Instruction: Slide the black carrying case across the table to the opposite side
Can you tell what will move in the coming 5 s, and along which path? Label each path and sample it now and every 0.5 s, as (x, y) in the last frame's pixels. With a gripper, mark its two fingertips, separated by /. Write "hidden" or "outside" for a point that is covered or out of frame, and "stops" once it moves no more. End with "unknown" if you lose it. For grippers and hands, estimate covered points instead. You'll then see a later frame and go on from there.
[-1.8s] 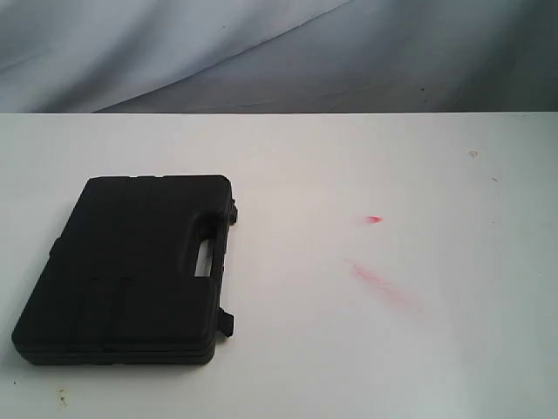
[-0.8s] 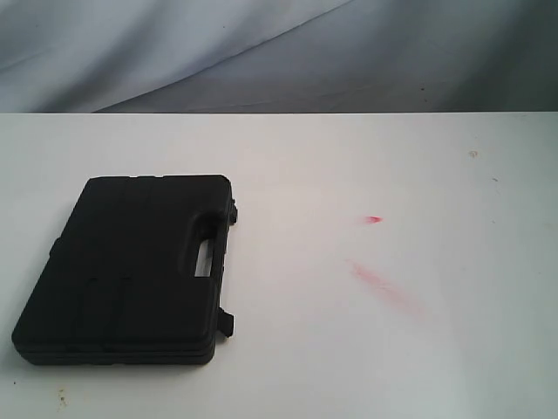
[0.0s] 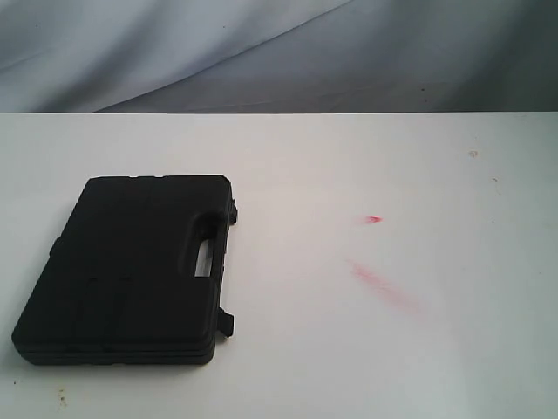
robot's left gripper: outside outside (97, 96)/(97, 96) (226, 95)/(226, 95) (247, 132)/(247, 132) (238, 169)/(238, 169) (218, 199)/(218, 199) (222, 218)/(223, 218) (209, 221)/(238, 224) (209, 242)/(240, 246) (216, 255)/(246, 258)

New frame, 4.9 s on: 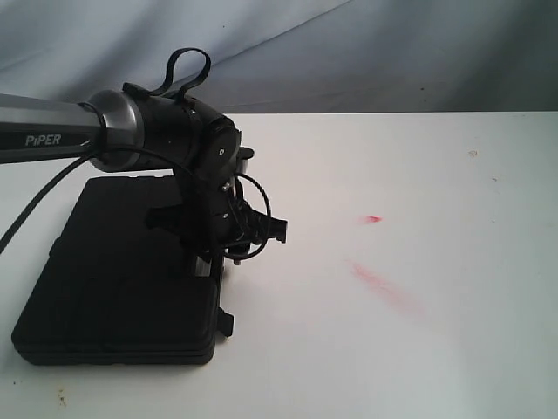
black carrying case: (129, 271) (142, 268) (154, 266) (212, 254) (239, 247) stops
robot's left gripper: (214, 256)/(244, 260) (227, 255)/(240, 256) (240, 252)/(253, 251) (292, 243)/(304, 243) (316, 238)/(328, 237) (317, 237)/(332, 237) (317, 249)/(344, 248) (311, 231)/(340, 231) (311, 195)/(341, 195) (310, 185)/(343, 186) (213, 175)/(246, 174)

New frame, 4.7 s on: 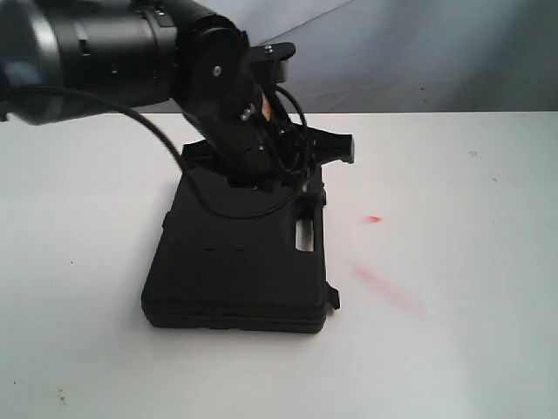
robot's left gripper: (280, 186)/(313, 186) (171, 174)/(204, 172) (44, 184)/(79, 178) outside outside outside outside outside outside outside outside

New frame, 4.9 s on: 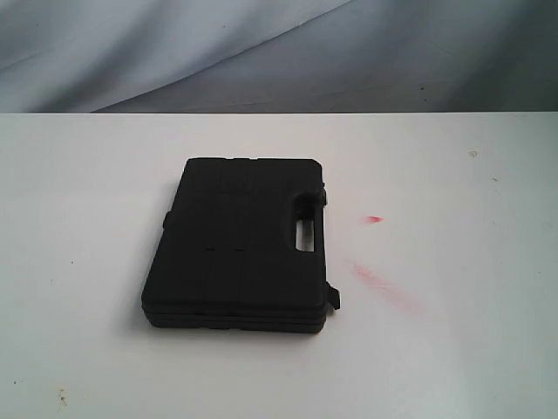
robot's right gripper: outside outside outside outside outside outside outside outside outside outside (378, 134)/(378, 134)

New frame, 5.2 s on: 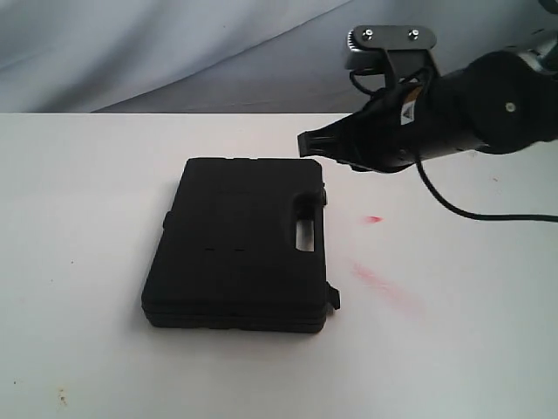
black carrying case: (240, 246) (240, 246) (240, 246) (240, 246) (240, 246) (240, 246) (239, 246) (237, 246) (245, 246) (279, 242) (321, 239)
robot's right gripper: (342, 153)/(342, 153) (327, 187)/(327, 187) (337, 218)/(337, 218) (322, 211)/(322, 211) (301, 207)/(332, 209) (295, 222)/(329, 224) (296, 238)/(328, 239) (304, 239)/(315, 239) (306, 237)/(317, 237) (330, 231)/(341, 231) (382, 230)/(393, 231)

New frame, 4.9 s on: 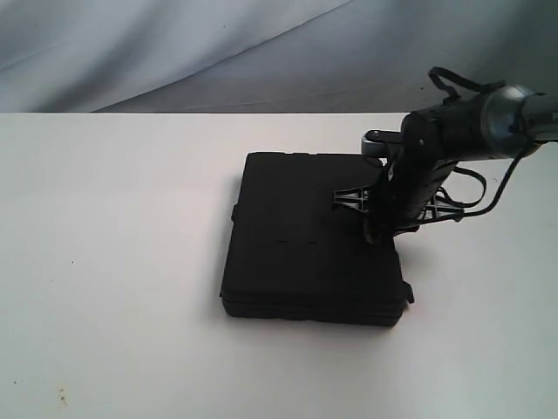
black carrying case: (313, 240) (353, 234) (372, 233) (390, 233) (405, 232) stops
robot's right gripper: (374, 232)/(385, 233) (407, 226)/(418, 226) (436, 225)/(447, 225) (452, 225)/(463, 224) (459, 225)/(470, 225) (459, 225)/(470, 225) (453, 225)/(478, 225) (457, 206)/(485, 207) (479, 178)/(509, 181) (536, 171)/(546, 174) outside

